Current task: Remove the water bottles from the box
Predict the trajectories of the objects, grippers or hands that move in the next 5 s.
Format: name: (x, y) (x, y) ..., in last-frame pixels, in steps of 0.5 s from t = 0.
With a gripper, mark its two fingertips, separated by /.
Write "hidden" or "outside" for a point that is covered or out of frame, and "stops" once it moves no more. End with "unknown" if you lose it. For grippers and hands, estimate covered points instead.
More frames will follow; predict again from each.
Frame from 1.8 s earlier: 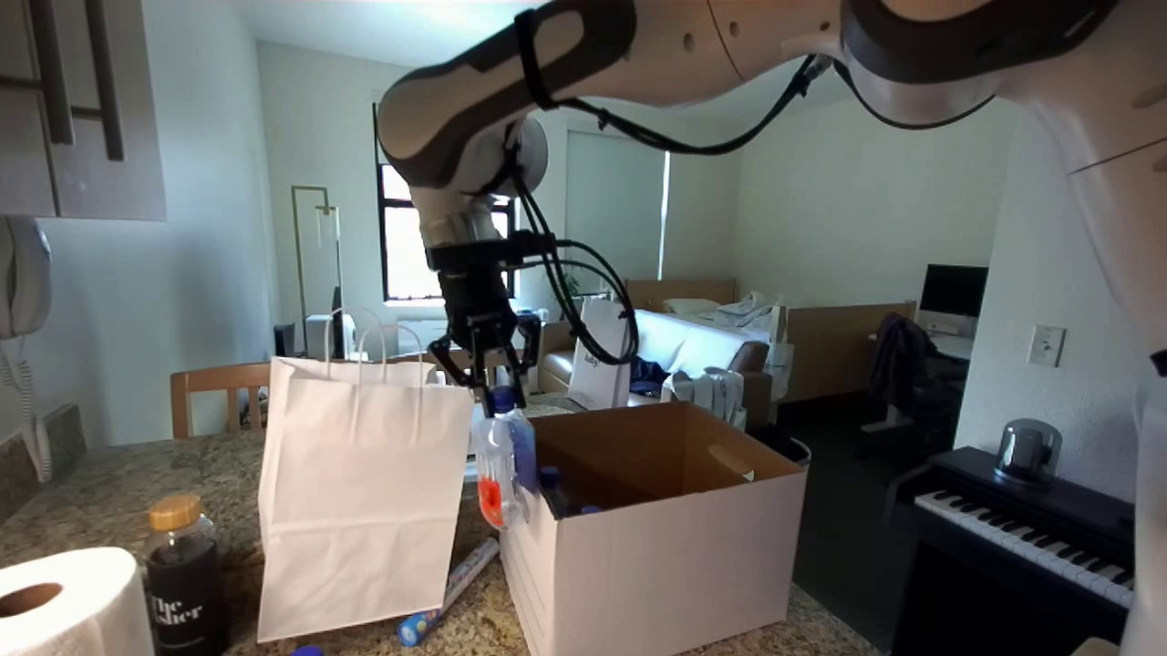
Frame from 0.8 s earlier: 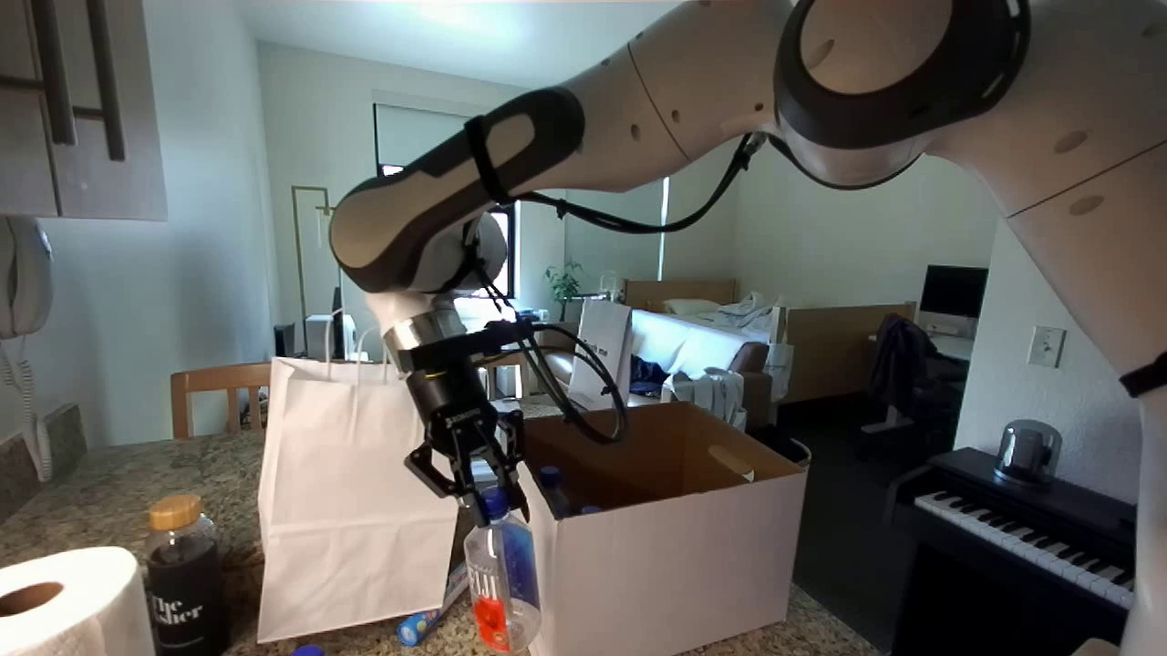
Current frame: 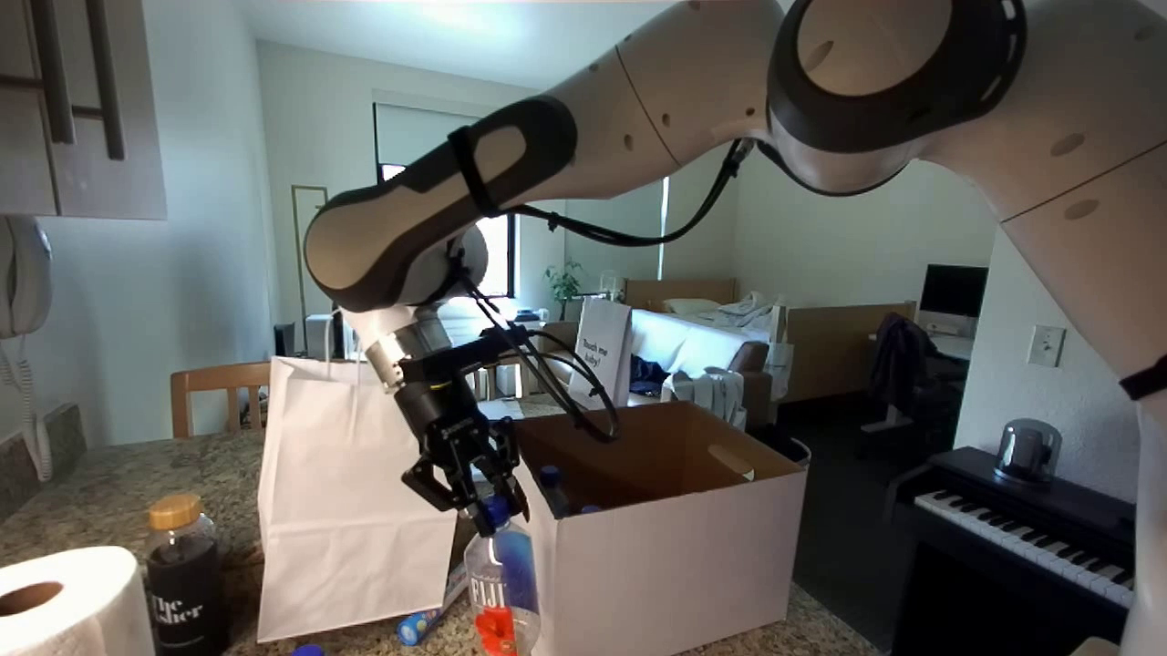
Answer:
clear water bottle with blue cap: (505, 590) (476, 611) (448, 631) (420, 651) (401, 652) (387, 652) stops
gripper: (515, 514)/(493, 531) (482, 541)/(459, 559) (434, 576)/(405, 589) (435, 633)/(405, 649) (449, 602)/(389, 637) (447, 481)/(377, 503) (518, 370)/(461, 365) (563, 376)/(513, 363) (567, 376)/(517, 362) (591, 423)/(547, 401) (607, 434)/(561, 412)

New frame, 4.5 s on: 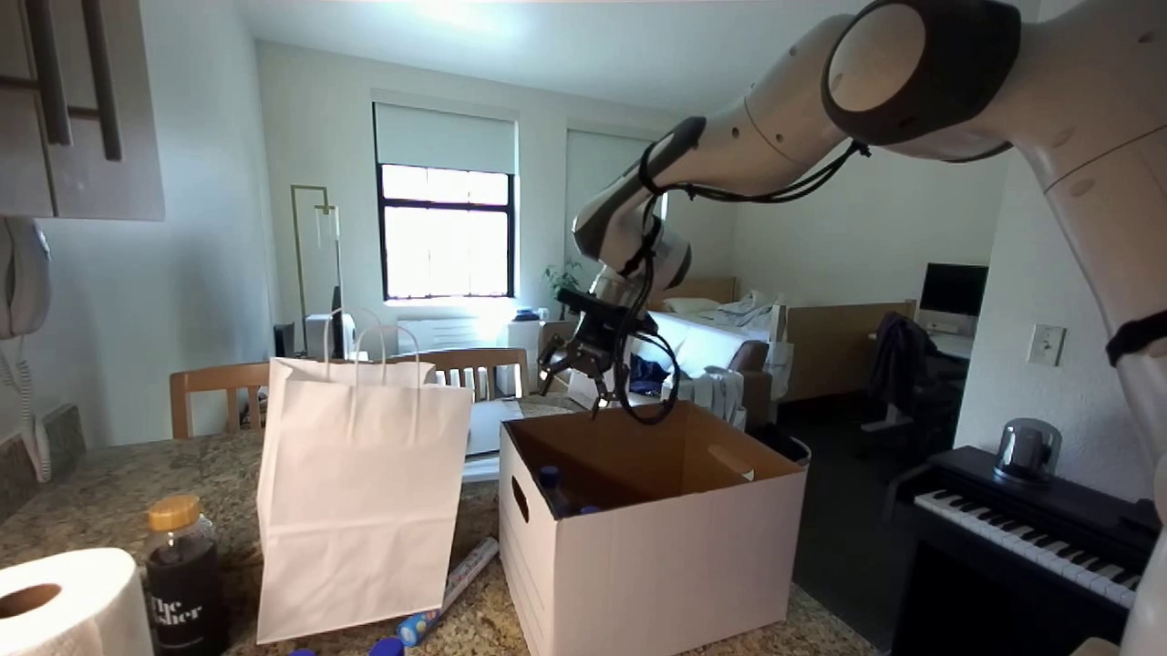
gripper: (589, 419)/(544, 398) (607, 434)/(562, 411) (605, 425)/(559, 412) (575, 431)/(542, 421) (558, 491)/(536, 476) (585, 500)/(567, 483) (583, 490)/(561, 472) (553, 479)/(532, 458) (547, 488)/(529, 471) stops

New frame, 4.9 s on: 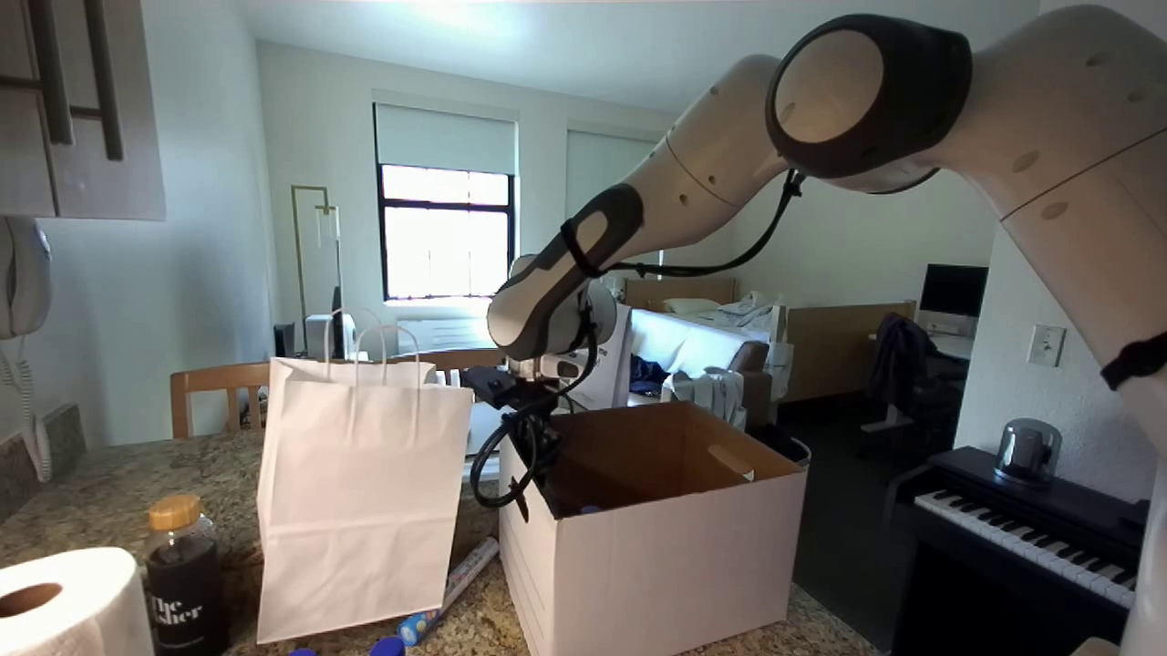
clear water bottle with blue cap: (554, 518) (553, 512) (540, 463) (526, 411) (512, 359) (447, 485) (496, 591) (516, 620) (508, 639) (487, 646) (479, 641)
gripper: (538, 486)/(529, 478) (546, 466)/(535, 455) (575, 435)/(559, 422) (604, 365)/(583, 354) (539, 319)/(516, 310) (469, 425)/(440, 422) (496, 541)/(467, 551) (526, 572)/(504, 588) (491, 591)/(471, 610) (471, 634)/(451, 654) outside

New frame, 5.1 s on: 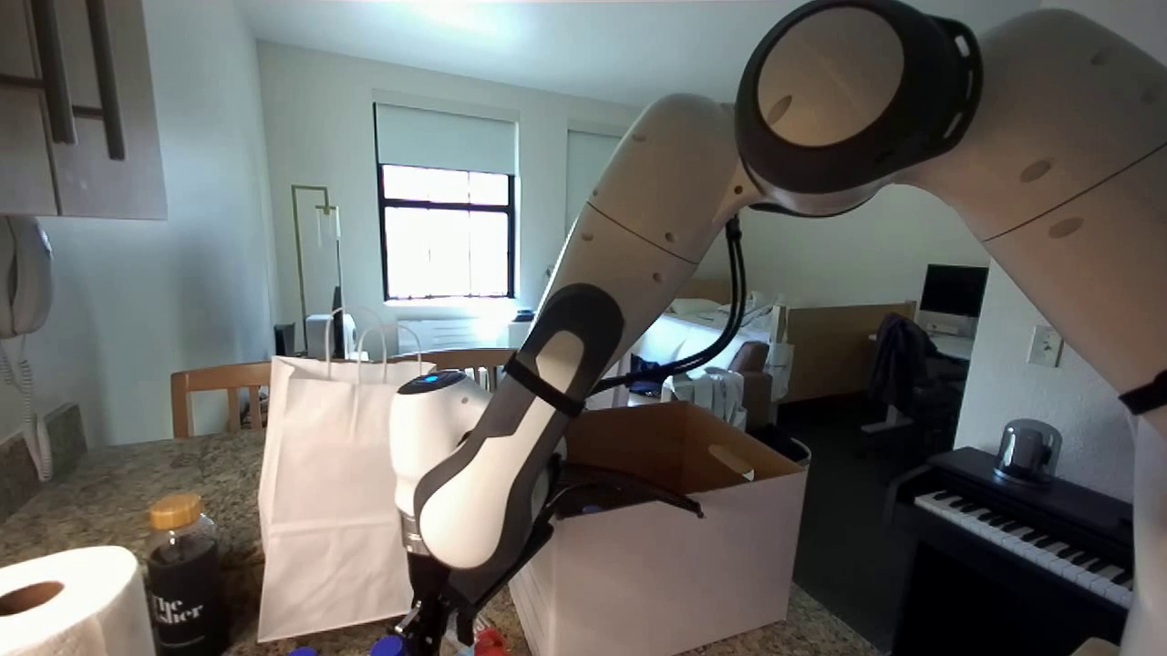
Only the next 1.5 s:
gripper: (464, 643)/outside (470, 541)/(413, 576) (486, 451)/(428, 462) (543, 414)/(494, 412)

